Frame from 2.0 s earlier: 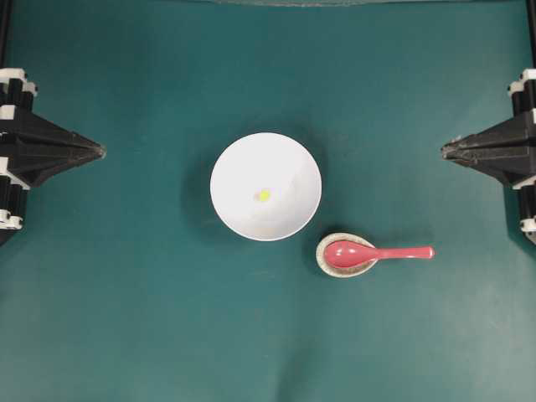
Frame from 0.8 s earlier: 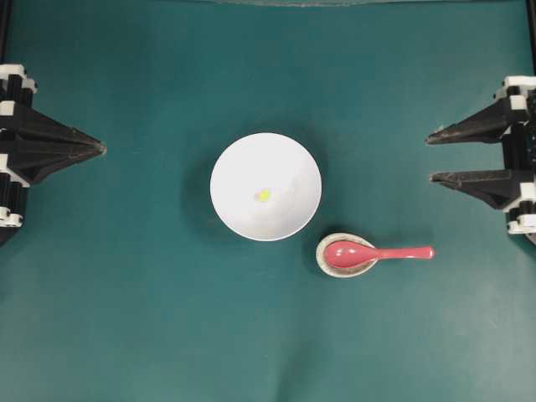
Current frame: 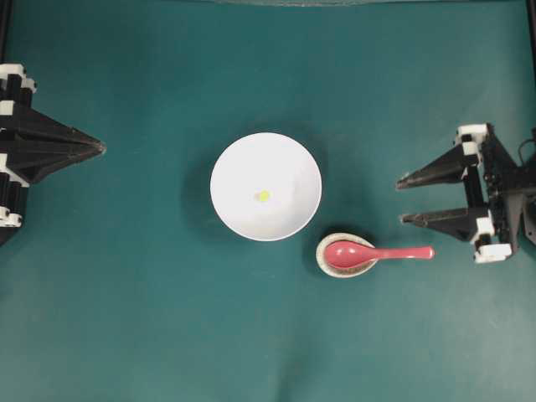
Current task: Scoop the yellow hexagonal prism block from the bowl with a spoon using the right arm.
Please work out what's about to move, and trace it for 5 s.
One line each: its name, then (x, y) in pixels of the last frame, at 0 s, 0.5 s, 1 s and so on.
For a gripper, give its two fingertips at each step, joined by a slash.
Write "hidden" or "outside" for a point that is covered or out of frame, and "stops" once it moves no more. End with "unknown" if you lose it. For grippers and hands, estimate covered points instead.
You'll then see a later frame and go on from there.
red spoon: (372, 254) (372, 254) (372, 254) (372, 254) (372, 254) (372, 254) (372, 254) (371, 255) (373, 257) (377, 257) (374, 237)
right gripper: (396, 185)/(401, 219) (394, 214)/(399, 245) (387, 230)/(390, 260) (384, 238)/(386, 266) (383, 239)/(385, 267) (383, 240)/(384, 269) (383, 243)/(384, 267) (383, 247)/(384, 261) (385, 248)/(386, 263) (388, 247)/(390, 263) (387, 228)/(388, 244)

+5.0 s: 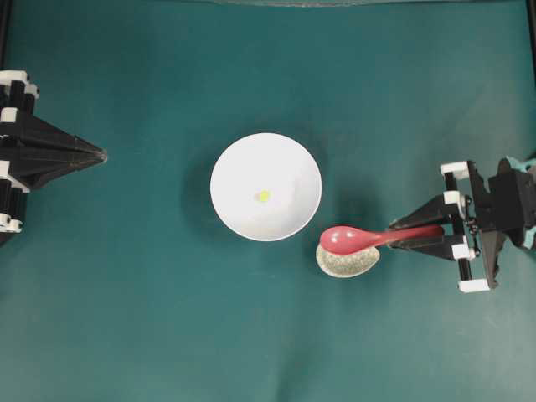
red spoon: (374, 237) (364, 227) (343, 212) (321, 197) (307, 185) (305, 180) (307, 179) (307, 180) (291, 182) (273, 180) (262, 171)
yellow hexagonal block: (264, 195) (264, 195) (264, 195) (264, 195) (264, 195) (264, 195) (264, 195) (264, 195) (258, 199) (249, 201) (265, 190)
right gripper: (387, 229)/(389, 245) (376, 217)/(379, 233) (356, 201)/(357, 216) (335, 184)/(336, 199) (320, 172)/(321, 187) (316, 169)/(317, 183) (316, 170)/(316, 183) (316, 170)/(316, 183) (304, 173)/(303, 187) (284, 171)/(283, 185) (274, 162)/(274, 177)

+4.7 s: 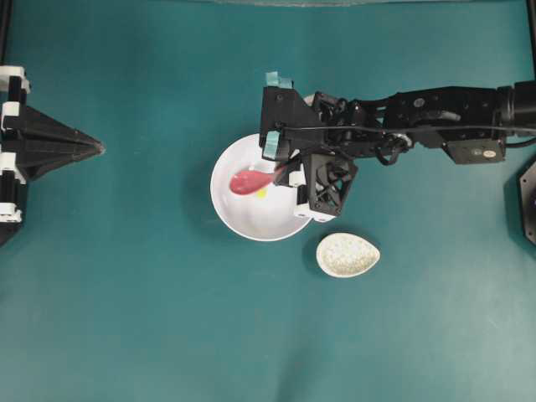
red spoon: (265, 178) (261, 167) (272, 165) (296, 172) (303, 175) (303, 177) (302, 180) (292, 184) (281, 185) (274, 184) (267, 182)
yellow hexagonal block: (261, 193) (267, 189) (271, 187) (271, 187) (270, 187) (270, 187) (269, 187) (258, 187) (248, 187) (242, 185) (238, 184)
right gripper: (276, 169)/(275, 183) (273, 158)/(273, 173) (284, 154)/(284, 169) (307, 160)/(307, 175) (313, 164)/(313, 178) (312, 167)/(312, 181) (310, 170)/(310, 183) (300, 174)/(300, 188) (290, 175)/(290, 189) (283, 175)/(282, 188) (275, 173)/(274, 186)

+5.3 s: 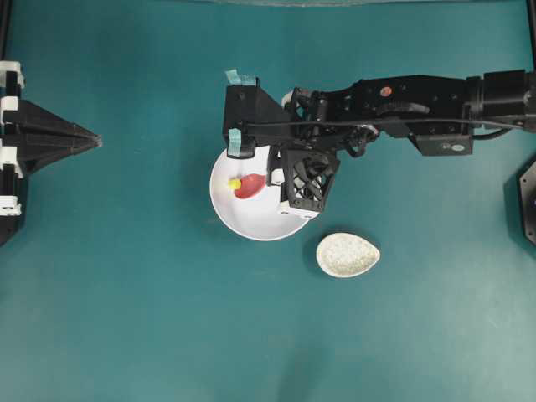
red spoon: (263, 182) (254, 179) (251, 179) (263, 173) (303, 197) (337, 224) (367, 253) (358, 249) (376, 257) (370, 256) (368, 254)
yellow hexagonal block: (234, 183) (262, 189) (274, 195) stops
right gripper: (269, 172)/(268, 185) (263, 167)/(263, 180) (262, 165)/(262, 179) (277, 160)/(276, 174) (318, 180)/(317, 196) (353, 208)/(352, 225) (383, 239)/(382, 255) (377, 237)/(374, 253) (369, 248)/(368, 274) (370, 246)/(370, 278) (370, 236)/(373, 270)

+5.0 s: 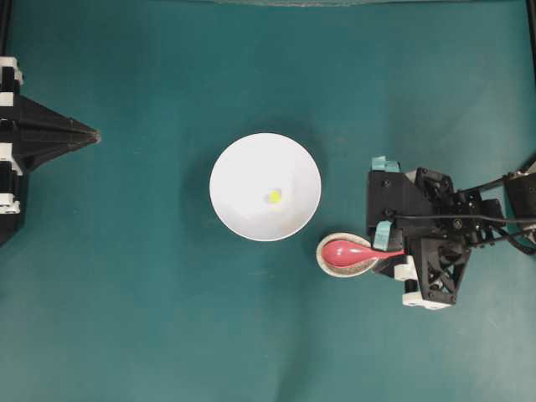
right gripper: (370, 236)/(374, 270) (381, 227)/(384, 257) (384, 221)/(389, 246) (379, 223)/(382, 247) (374, 225)/(378, 249) (377, 235)/(380, 260) (376, 240)/(379, 264) (377, 242)/(379, 265) (378, 243)/(381, 266) stops

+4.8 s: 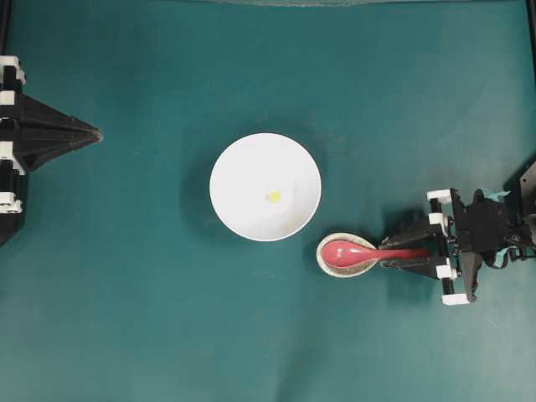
red spoon: (368, 254) (368, 255) (367, 247) (362, 232) (349, 198) (335, 193) (322, 188) (311, 185) (308, 186) (304, 187) (295, 186)
yellow hexagonal block: (275, 197) (275, 197) (275, 197) (275, 197) (275, 197) (275, 197) (275, 197) (275, 197) (275, 197) (273, 196) (263, 193)
right gripper: (379, 246)/(380, 263) (378, 248)/(379, 262) (377, 238)/(379, 254) (374, 222)/(377, 239) (362, 188)/(362, 204) (346, 183)/(347, 197) (330, 177)/(331, 190) (318, 174)/(318, 185) (315, 175)/(314, 187) (311, 176)/(310, 188) (302, 175)/(301, 187)

